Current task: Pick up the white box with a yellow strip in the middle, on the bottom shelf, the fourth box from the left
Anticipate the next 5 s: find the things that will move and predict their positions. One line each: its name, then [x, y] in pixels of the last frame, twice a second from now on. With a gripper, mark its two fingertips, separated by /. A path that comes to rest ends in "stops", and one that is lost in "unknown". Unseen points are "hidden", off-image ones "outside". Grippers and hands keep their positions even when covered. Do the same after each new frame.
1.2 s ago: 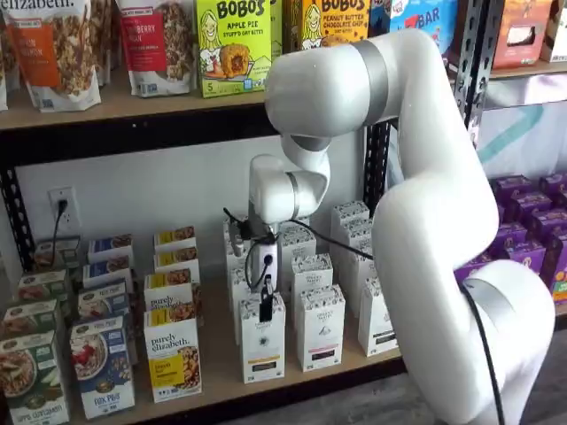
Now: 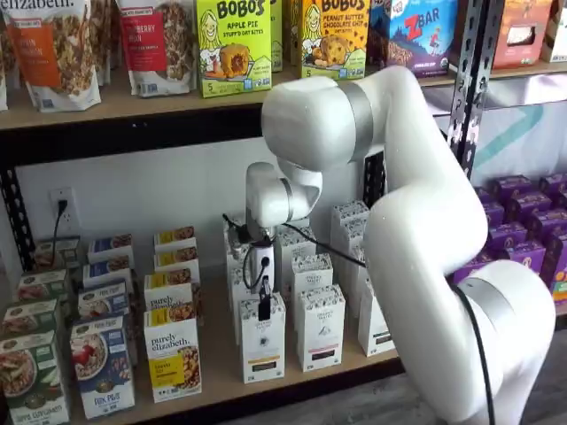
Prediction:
white box with yellow strip: [263, 338] [263, 338] [263, 338] [263, 338] [263, 338] [263, 338] [262, 340] [264, 344] [270, 349] [277, 352] [284, 356]
gripper: [264, 315]/[256, 292] [266, 316]/[259, 293] [267, 322]/[259, 299] [268, 326]/[261, 303] [267, 329]/[261, 308] [268, 328]/[263, 311] [265, 329]/[261, 316] [267, 331]/[263, 319] [274, 336]/[270, 323] [280, 338]/[275, 324] [288, 340]/[282, 324]

